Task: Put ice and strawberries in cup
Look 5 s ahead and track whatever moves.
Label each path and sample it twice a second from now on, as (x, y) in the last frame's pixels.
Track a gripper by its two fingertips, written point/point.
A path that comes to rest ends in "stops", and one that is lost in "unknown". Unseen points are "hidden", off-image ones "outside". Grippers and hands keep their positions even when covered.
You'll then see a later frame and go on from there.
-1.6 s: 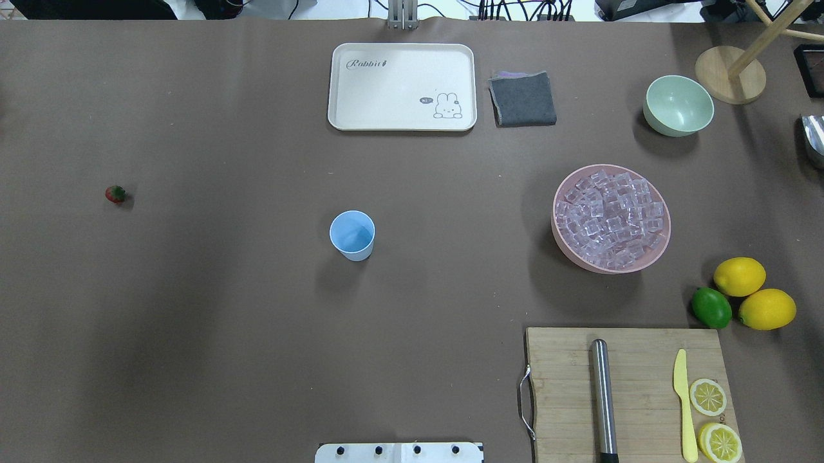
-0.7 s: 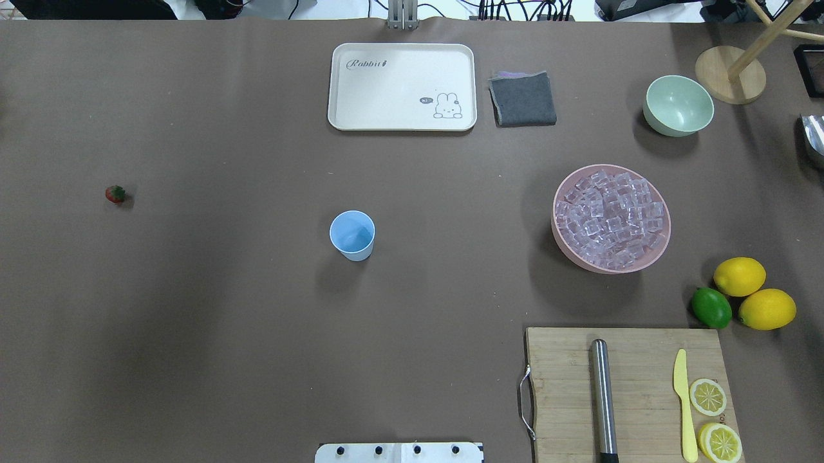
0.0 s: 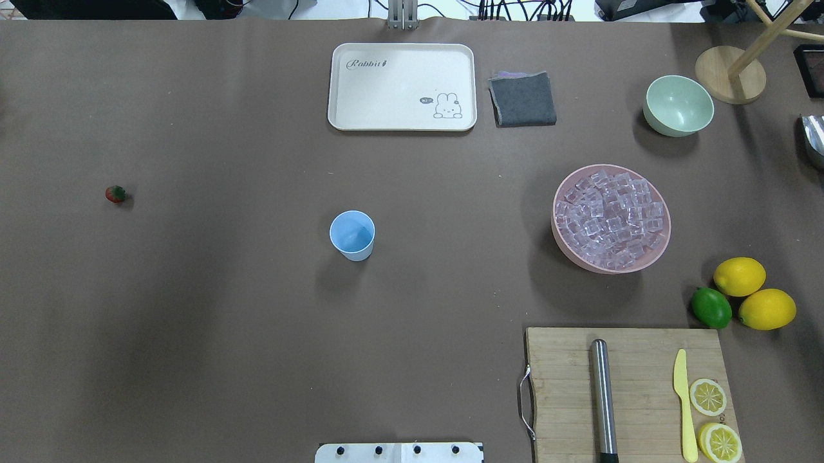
clear ice cube: (594, 251) (594, 251) (594, 251) (594, 251) (594, 251) hidden hidden hidden (577, 223) (541, 210) (456, 209)
robot's right gripper: outside outside (779, 175)/outside (642, 198)/(695, 212) (595, 225)/(643, 236) (580, 239)/(624, 248) (579, 249)/(613, 255) (586, 256)/(605, 259) (585, 236)/(598, 239) (539, 204)/(552, 207) (450, 196)/(463, 200)

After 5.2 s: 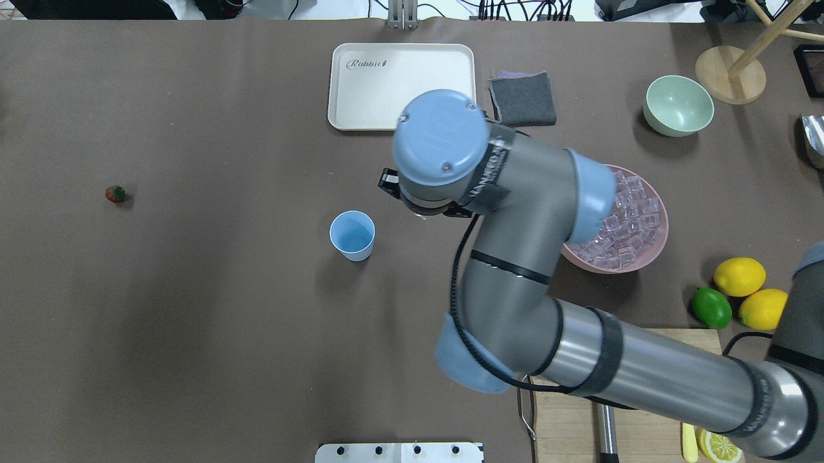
clear ice cube: (422, 212) hidden hidden hidden hidden (358, 239) stops
robot's right gripper: (417, 203)/(430, 207) (358, 223)/(370, 228) (337, 224)/(350, 229) (336, 208)/(357, 217) (361, 189)/(410, 208) (470, 191)/(525, 196) (547, 192)/(601, 186) (579, 197)/(628, 191) (576, 215)/(620, 210) (576, 229)/(614, 224) (575, 233)/(608, 228)

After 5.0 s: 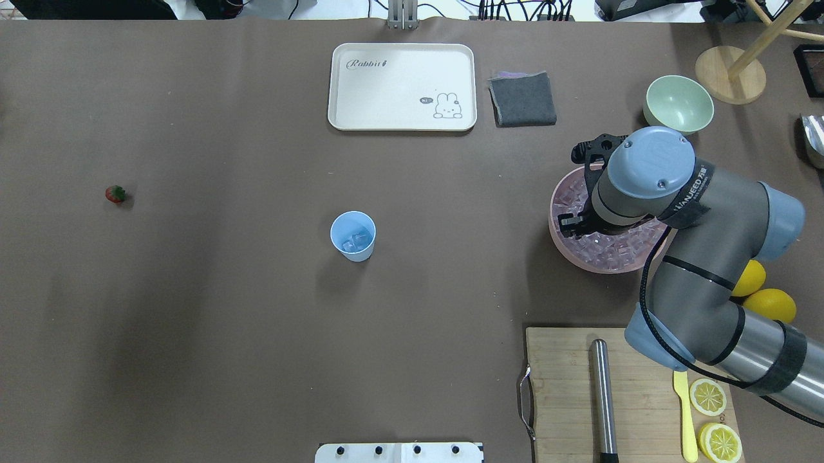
robot's right gripper: (576, 233)/(607, 229) (579, 235)/(603, 231) (584, 230)/(599, 227) (582, 218)/(596, 216) (531, 191)/(545, 193) (449, 195)/(463, 200) (363, 210)/(377, 215) (339, 227)/(354, 232) (332, 208)/(377, 224) (447, 185)/(498, 196) (577, 165)/(634, 163)

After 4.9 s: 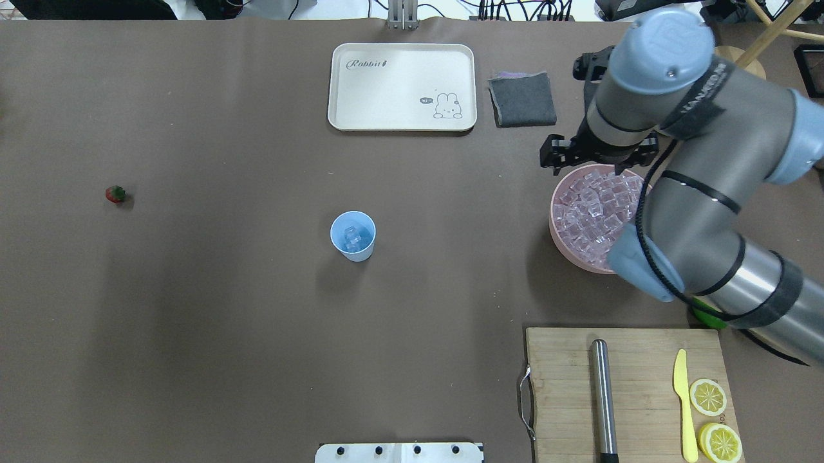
robot's left gripper: outside outside/(20, 128) (24, 119)/(71, 127) (65, 123)/(107, 135) (91, 123)/(131, 131) (109, 157)/(146, 173) (88, 175)/(125, 193) (94, 185)/(131, 204) (104, 188)/(131, 202) (113, 186)/(136, 198) (115, 188)/(128, 195)
robot's right gripper: (556, 170)/(612, 169) (687, 157)/(743, 147) outside outside outside outside stops

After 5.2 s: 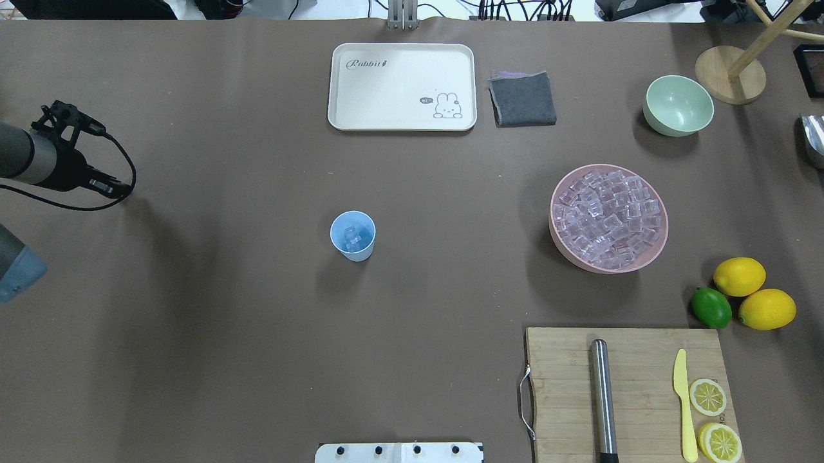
red strawberry: (118, 190) (169, 180) (247, 191) (320, 216) (358, 226) (353, 218) (351, 221) (353, 234) (354, 246) stops
robot's left gripper: (115, 183)/(128, 190) (156, 165)/(169, 171) (255, 186)/(267, 188) (335, 207)/(347, 208) (361, 221)/(373, 222) (352, 208)/(364, 208) (343, 206)/(368, 207) (320, 198)/(353, 199) (170, 150)/(201, 150) (12, 146)/(44, 153) outside

